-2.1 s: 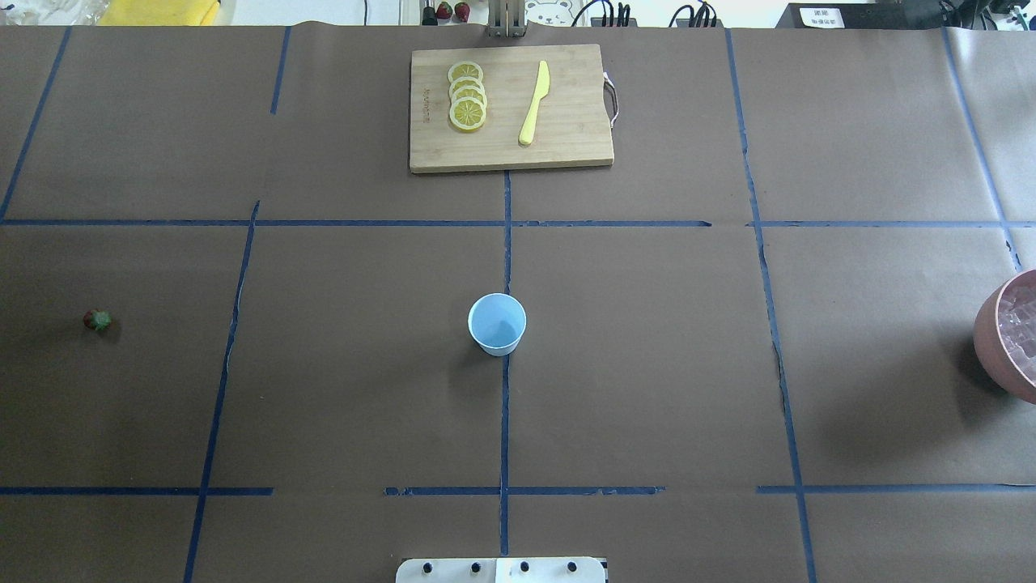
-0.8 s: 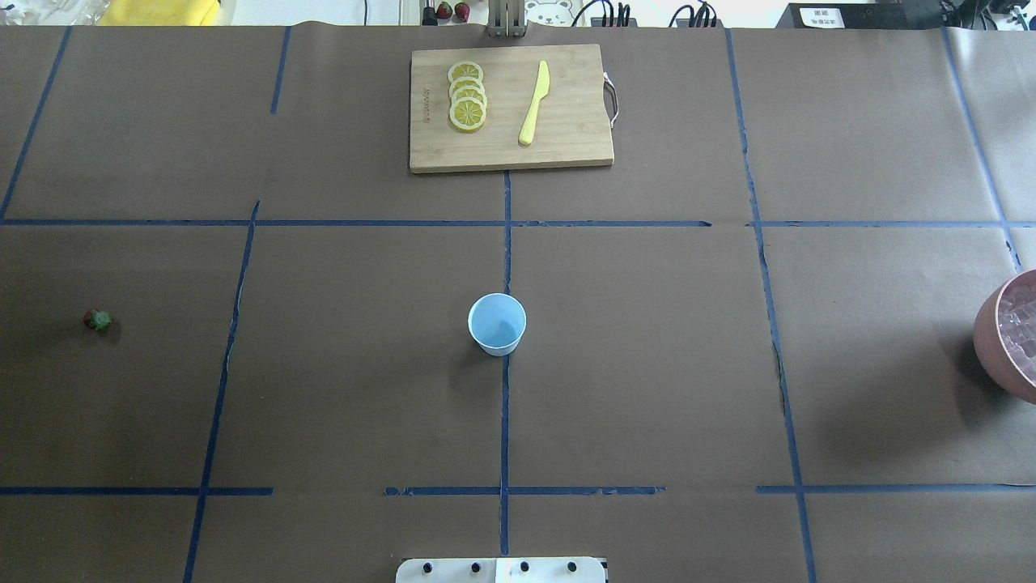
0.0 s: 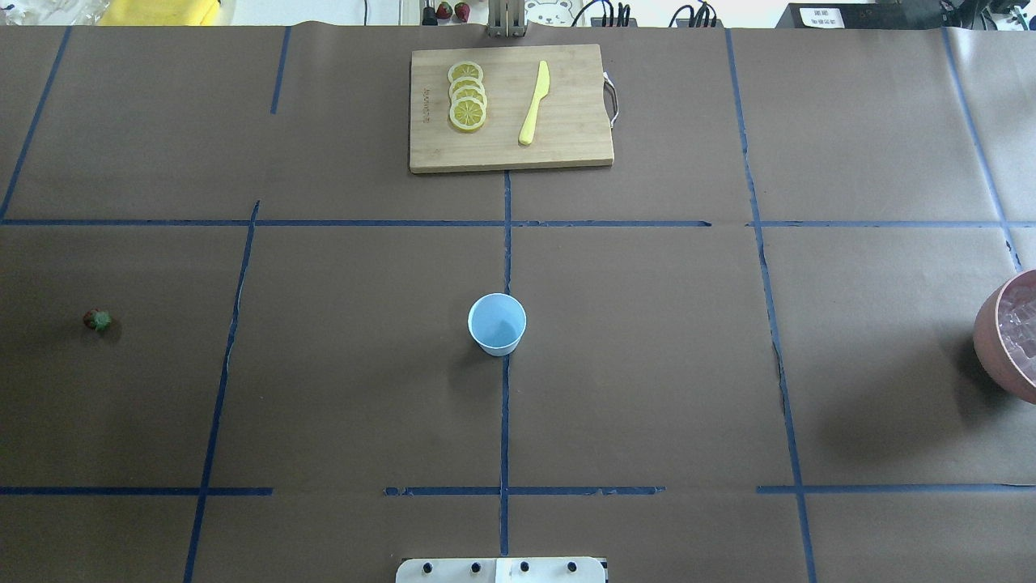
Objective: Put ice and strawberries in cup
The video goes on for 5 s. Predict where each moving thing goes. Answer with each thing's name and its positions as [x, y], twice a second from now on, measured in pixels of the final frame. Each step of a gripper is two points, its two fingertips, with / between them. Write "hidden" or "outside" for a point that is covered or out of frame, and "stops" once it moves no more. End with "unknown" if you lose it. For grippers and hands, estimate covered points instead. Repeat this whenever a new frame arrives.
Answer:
robot's right gripper: outside outside outside outside outside outside outside outside outside [1004, 225]/[1017, 219] [818, 180]/[833, 177]

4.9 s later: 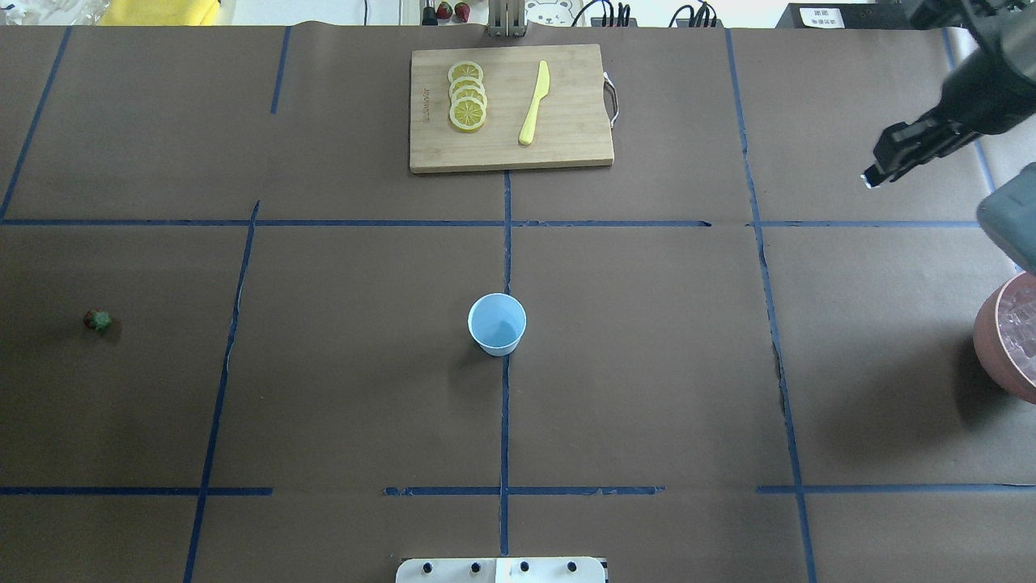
clear ice cube: [869, 180] [719, 213] [548, 294] [514, 313] [508, 319] [504, 323] stops
robot's right gripper: [861, 182]/[875, 178] [662, 233]/[677, 231] [539, 295]/[555, 294] [496, 319]/[511, 318] [493, 322]/[509, 321] [484, 322]/[515, 320] [474, 320]/[525, 316] [466, 312]/[534, 308] [537, 271]/[610, 265] [724, 252]/[796, 235] [885, 264]/[952, 235]

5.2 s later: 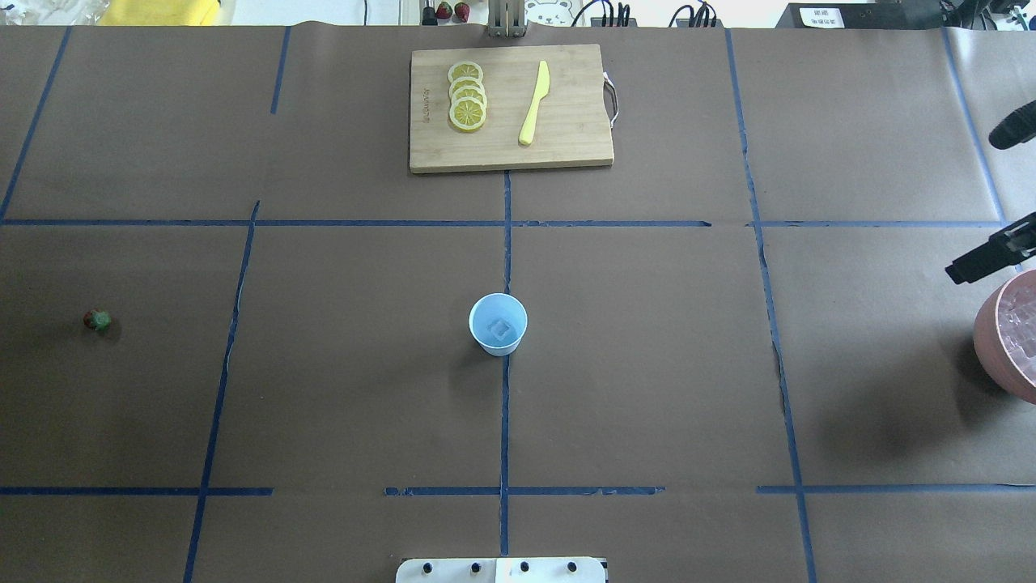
robot's right gripper: [946, 274]/[1010, 241] [1016, 303]/outside outside outside outside outside outside outside stops

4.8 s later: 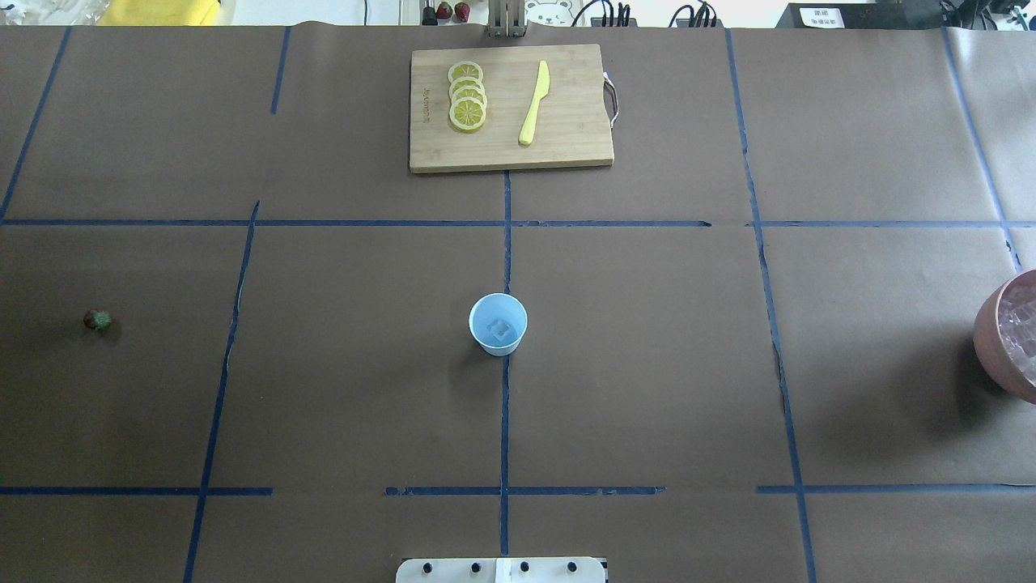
clear ice cube: hidden hidden hidden hidden hidden hidden [1008, 304] [919, 248] [733, 249] [586, 282] [511, 298]
robot's right gripper: outside outside outside outside outside outside [1024, 319]/[1032, 307] [909, 249]/[920, 240] [721, 245]/[736, 239] [575, 286]/[591, 283] [501, 302]/[517, 300]

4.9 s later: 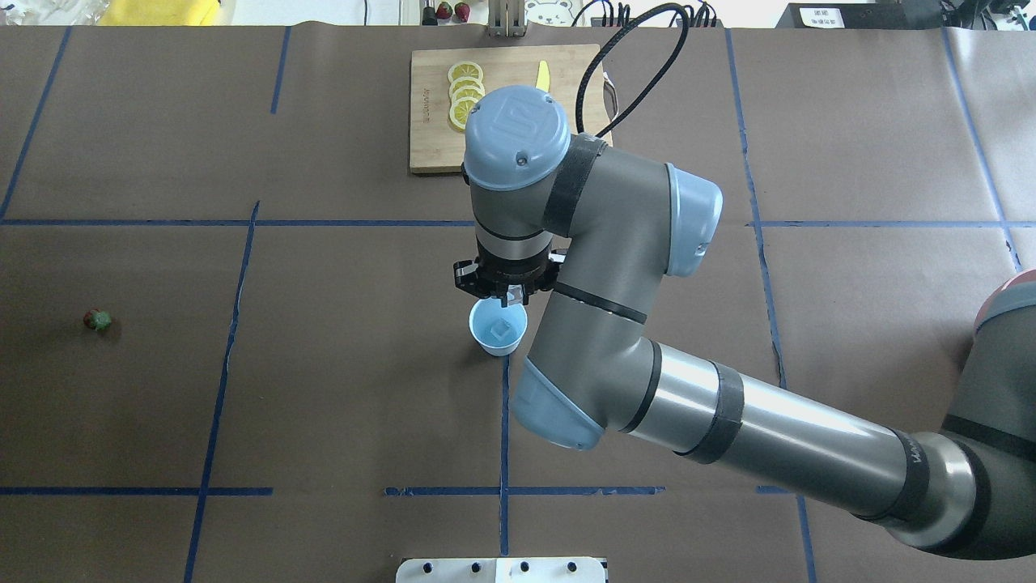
clear ice cube: [513, 295] [500, 312] [499, 317] [499, 321] [503, 328] stops
robot's right gripper: [509, 301]/[525, 298] [492, 316]/[508, 314] [493, 321]/[508, 319] [490, 325]/[510, 322] [479, 327]/[520, 321] [466, 326]/[531, 316] [476, 311]/[543, 302] [602, 304]/[672, 290] [745, 299]/[813, 275] [885, 298]/[952, 264] [978, 317]/outside

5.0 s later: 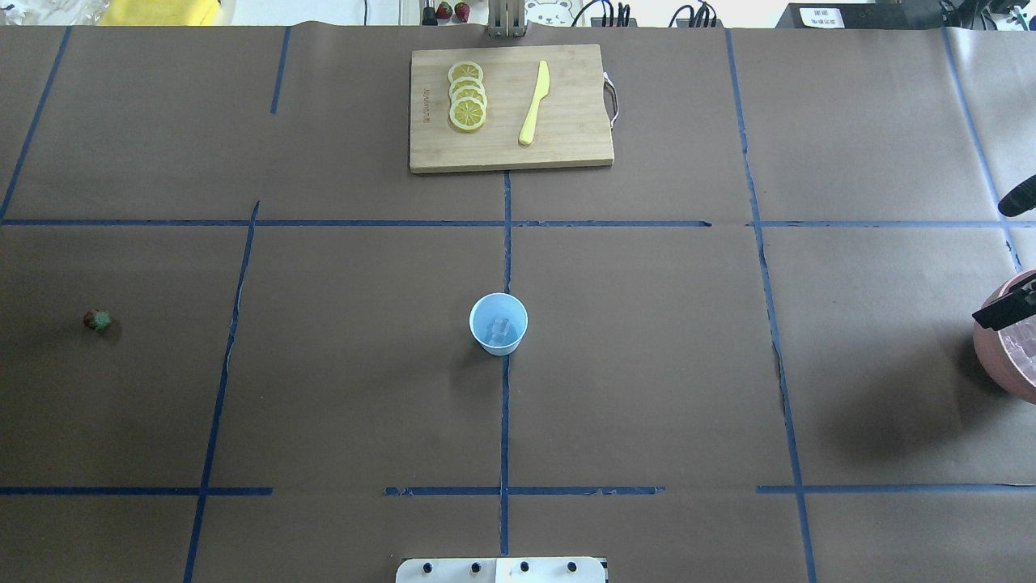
robot's right gripper: [981, 319]/outside [1023, 336]/outside outside outside outside outside outside outside outside outside outside

